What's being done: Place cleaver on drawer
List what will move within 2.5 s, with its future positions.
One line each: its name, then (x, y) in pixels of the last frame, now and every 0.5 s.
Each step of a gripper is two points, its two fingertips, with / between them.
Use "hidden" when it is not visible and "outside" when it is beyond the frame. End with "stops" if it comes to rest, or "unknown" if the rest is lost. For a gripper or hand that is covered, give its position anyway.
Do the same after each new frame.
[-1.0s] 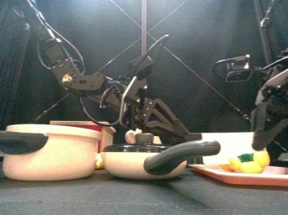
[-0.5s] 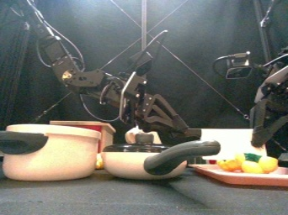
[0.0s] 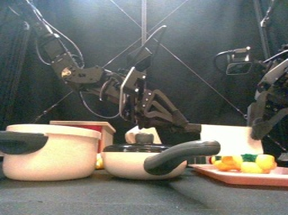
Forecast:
white toy cleaver: (225, 139) (221, 137) (205, 127) (153, 108) (122, 104) (98, 116)
robot's left gripper: (179, 125)/(184, 119) (177, 118)/(182, 112) (170, 112)/(173, 105) (127, 96)/(130, 84) (93, 89)/(95, 77) (67, 100)/(73, 89)
robot's right gripper: (253, 132)/(248, 135) (251, 114)/(241, 125) (249, 109)/(240, 121) (240, 89)/(232, 104) (241, 95)/(233, 110) (243, 112)/(235, 123)

